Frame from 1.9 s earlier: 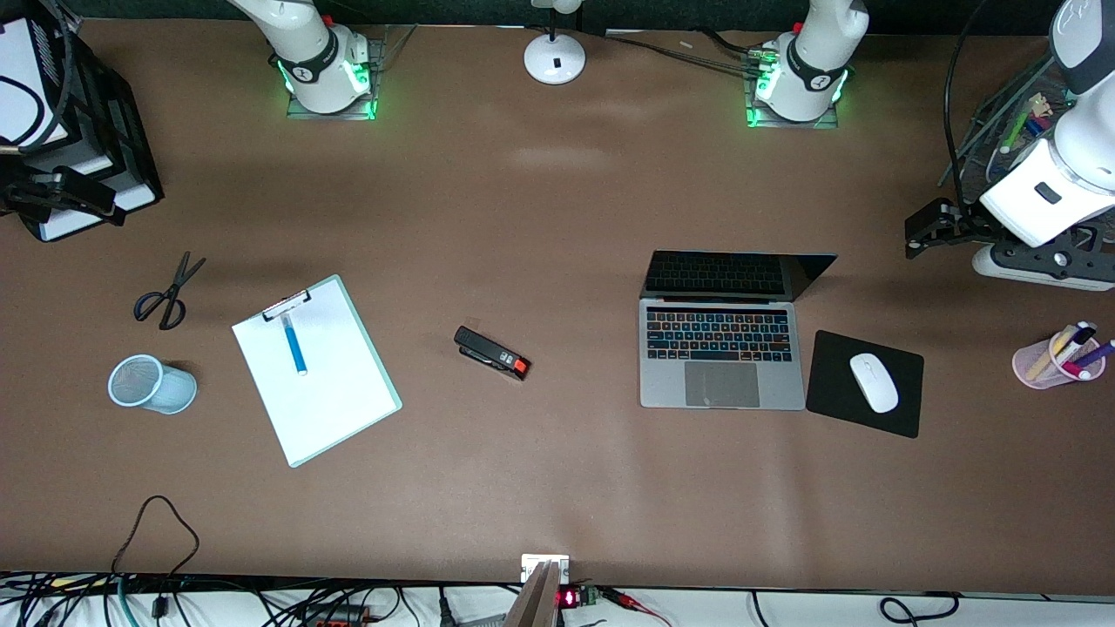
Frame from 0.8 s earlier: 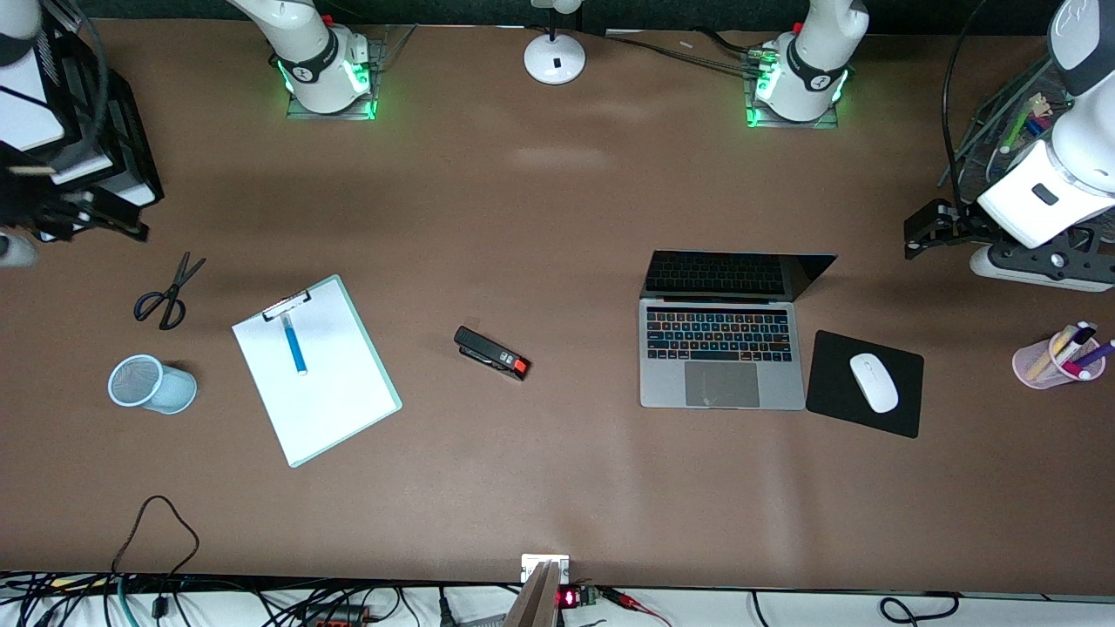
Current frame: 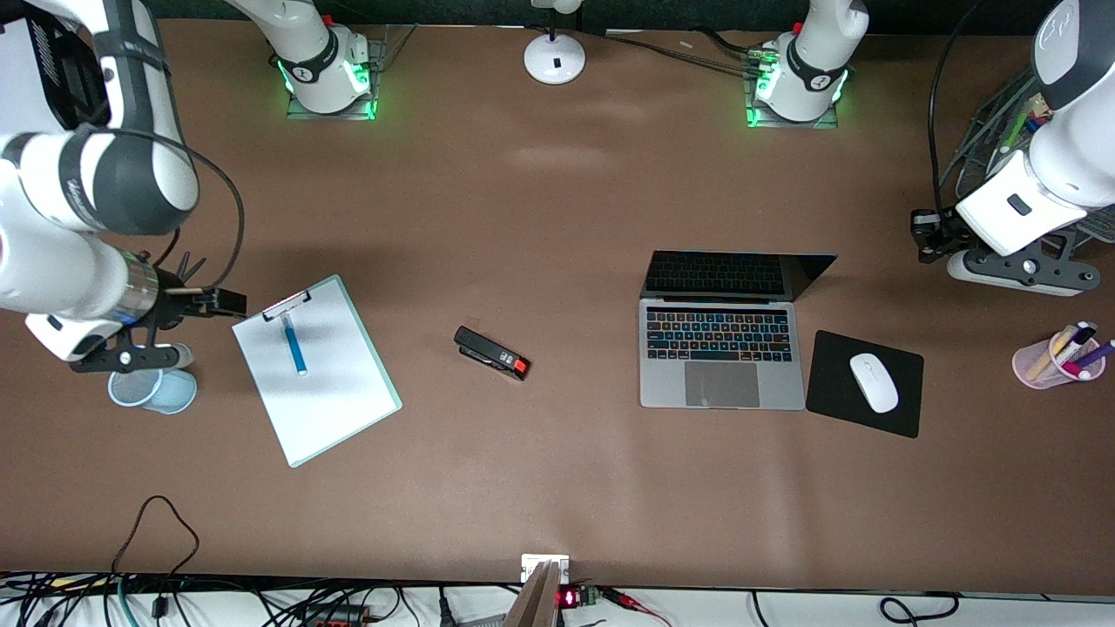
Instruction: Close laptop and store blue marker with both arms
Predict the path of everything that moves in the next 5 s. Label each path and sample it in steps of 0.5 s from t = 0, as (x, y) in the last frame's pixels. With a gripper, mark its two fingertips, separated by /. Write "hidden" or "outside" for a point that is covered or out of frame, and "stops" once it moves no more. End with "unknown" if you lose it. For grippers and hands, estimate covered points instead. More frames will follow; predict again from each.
silver laptop: (727, 327) (727, 327) (727, 327) (727, 327) (727, 331) (725, 341) (723, 352) stops
robot's left gripper: (921, 257)/(921, 257) (880, 228)/(881, 228) (795, 232)/(796, 232) (736, 217)/(737, 217) (731, 236)/(731, 236) (743, 281)/(744, 281) (742, 316)/(743, 316) (741, 349)/(741, 349) (738, 376)/(738, 376) (731, 390)/(731, 390) (728, 395)/(728, 395)
robot's right gripper: (181, 315)/(240, 312) (205, 342)/(260, 337) (229, 366)/(280, 353) (248, 378)/(294, 357) (264, 375)/(297, 359) (279, 372)/(308, 358) (285, 370)/(305, 360) (287, 370)/(306, 361) stops

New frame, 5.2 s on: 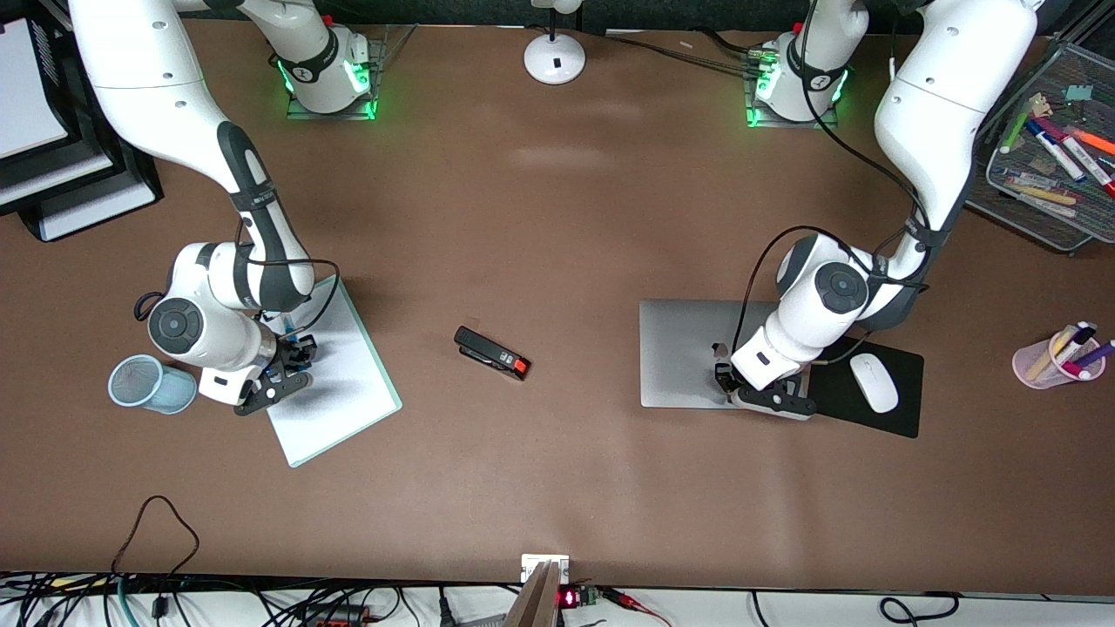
blue marker: (294, 343) (294, 343) hidden hidden hidden (159, 376) (142, 373) (128, 374) (123, 383) (125, 385) (134, 385)
robot's left gripper: (728, 397)/(729, 397) (726, 399)/(726, 399) (733, 400)/(733, 400) (771, 366)/(772, 366) (804, 328)/(833, 335) (822, 292)/(886, 305) (853, 258)/(922, 270) (905, 255)/(973, 265) (901, 242)/(967, 244) stops
robot's right gripper: (296, 369)/(307, 364) (296, 372)/(305, 368) (276, 395)/(285, 391) (246, 383)/(254, 376) (205, 378)/(211, 369) (179, 384)/(185, 374) (148, 376)/(153, 365) (142, 381)/(147, 371) (134, 394)/(140, 384) stops

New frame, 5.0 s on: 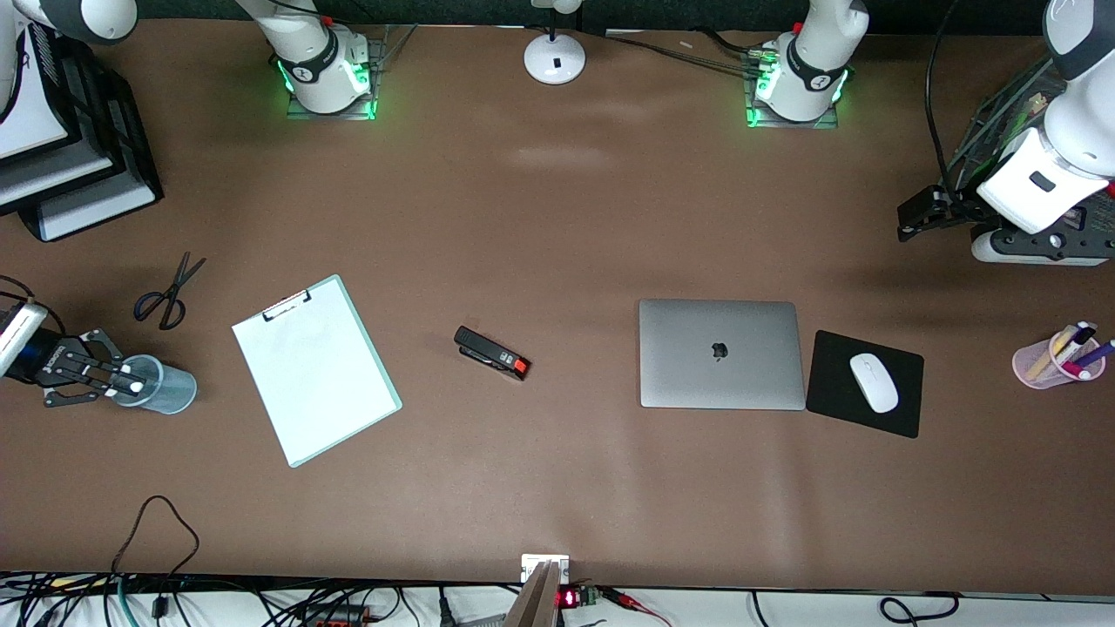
robot's right gripper: (143, 394)/(149, 384) (155, 391)/(161, 381) (156, 394)/(161, 385) (155, 395)/(160, 386) (146, 404)/(160, 382) (112, 402)/(138, 352) (79, 378)/(106, 323) (108, 379)/(138, 323) (133, 362)/(172, 312) (159, 319)/(211, 290) (134, 275)/(195, 272)

